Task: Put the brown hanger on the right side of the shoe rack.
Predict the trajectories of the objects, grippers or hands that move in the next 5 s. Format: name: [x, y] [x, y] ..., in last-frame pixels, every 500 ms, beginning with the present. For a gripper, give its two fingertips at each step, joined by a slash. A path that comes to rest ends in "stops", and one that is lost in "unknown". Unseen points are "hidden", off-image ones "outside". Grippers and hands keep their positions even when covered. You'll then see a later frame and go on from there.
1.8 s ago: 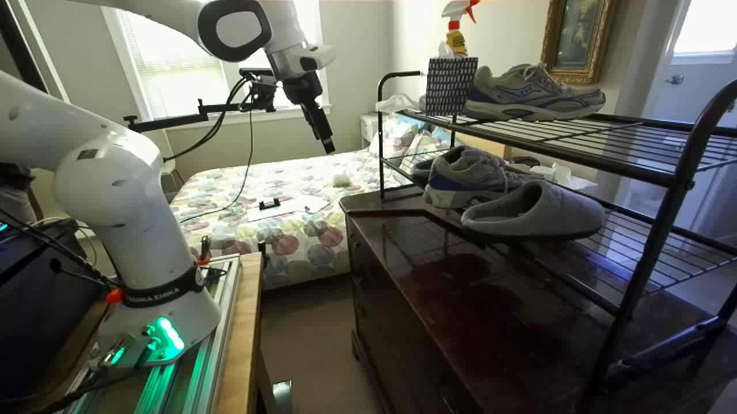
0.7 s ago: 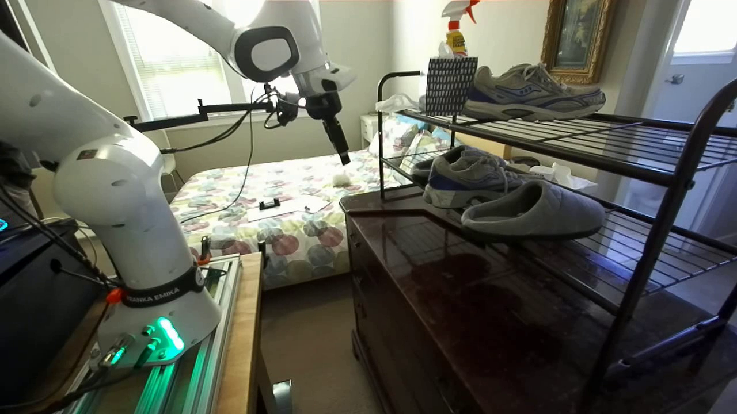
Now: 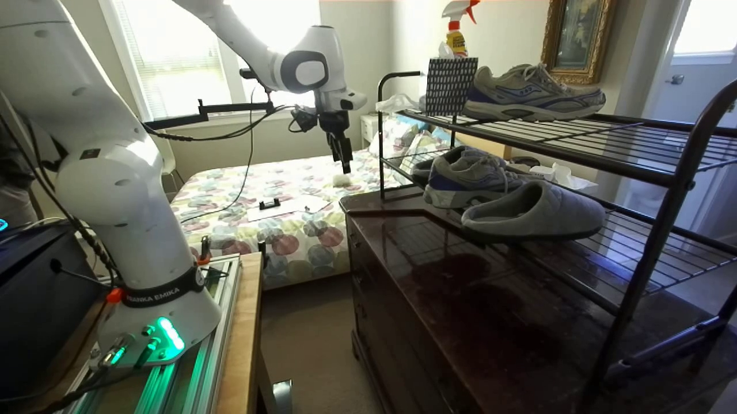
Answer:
brown wooden hanger: [421, 221] [421, 221] [421, 221] [421, 221] [421, 221] [421, 221] [421, 221] [417, 218] [411, 213] [400, 214] [374, 226]
gripper: [347, 173]/[338, 162] [349, 172]/[339, 161] [353, 181]/[353, 169] [355, 199]/[358, 188] [352, 202]/[354, 193] [355, 209]/[358, 197] [357, 213]/[361, 202] [359, 213]/[361, 208] [359, 211]/[359, 207] [338, 204]/[338, 199] [317, 210]/[320, 206]

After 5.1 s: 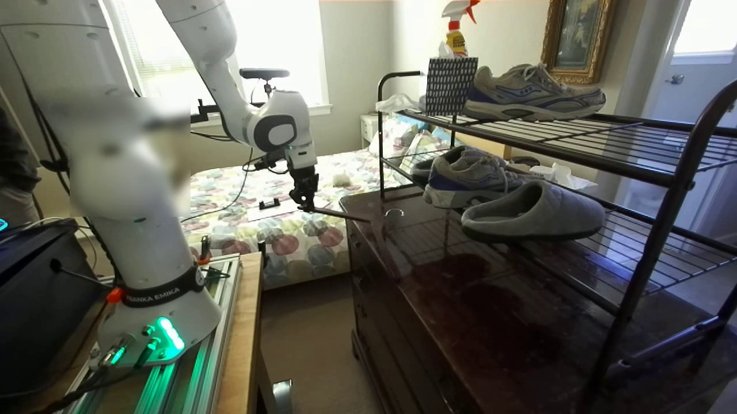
brown wooden hanger: [365, 230] [340, 224] [316, 213] [320, 195] [334, 186] [347, 178] [355, 172] [355, 171] [346, 177] [330, 200] [343, 205]
gripper: [308, 211]/[312, 207] [293, 195]/[298, 191] [265, 188]/[272, 185] [273, 175]/[279, 171] [284, 163]/[288, 159] [289, 152]/[292, 148] [295, 141]/[296, 136] [302, 135]/[302, 130] [294, 133]/[295, 129] [281, 146]/[286, 142] [298, 147]/[303, 143]

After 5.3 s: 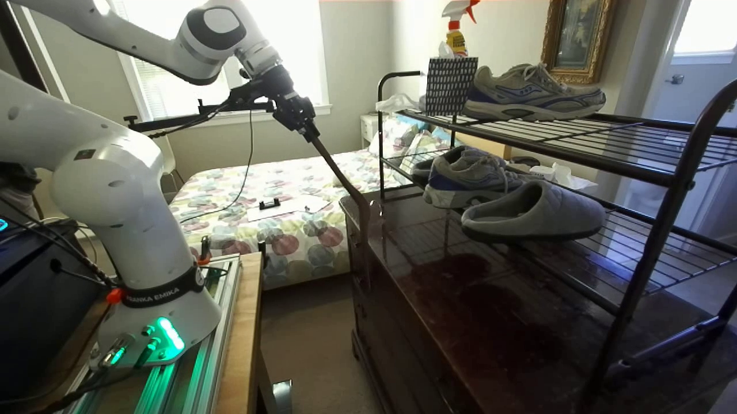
brown wooden hanger: [354, 205] [373, 189] [368, 165] [354, 151] [353, 148] [350, 131] [353, 99] [377, 71] [378, 50] [385, 61] [395, 66]
gripper: [312, 140]/[317, 137] [336, 118]/[339, 116] [330, 96]/[332, 96] [311, 78]/[315, 77] [312, 79]/[315, 78] [301, 47]/[307, 47] [300, 8]/[309, 9] outside outside outside outside

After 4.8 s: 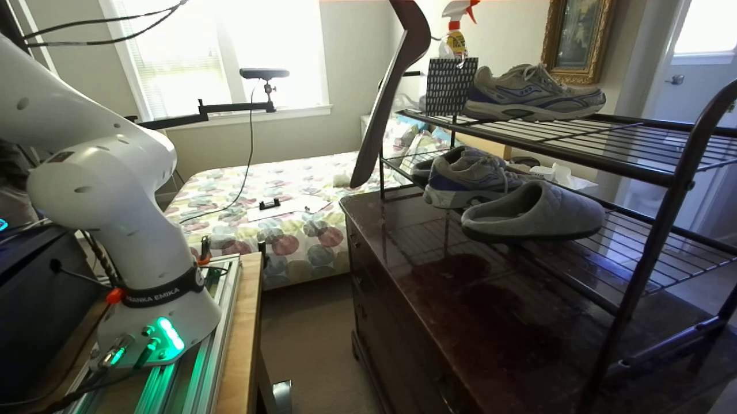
brown wooden hanger: [398, 62] [390, 73] [412, 86] [436, 100] [474, 98] [491, 107] [490, 113] [481, 123] [472, 133] [486, 164] [526, 221]
gray slipper: [534, 213] [534, 213] [534, 213] [534, 213] [534, 213] [534, 213] [534, 213] [534, 213] [534, 213] [544, 212] [565, 210]

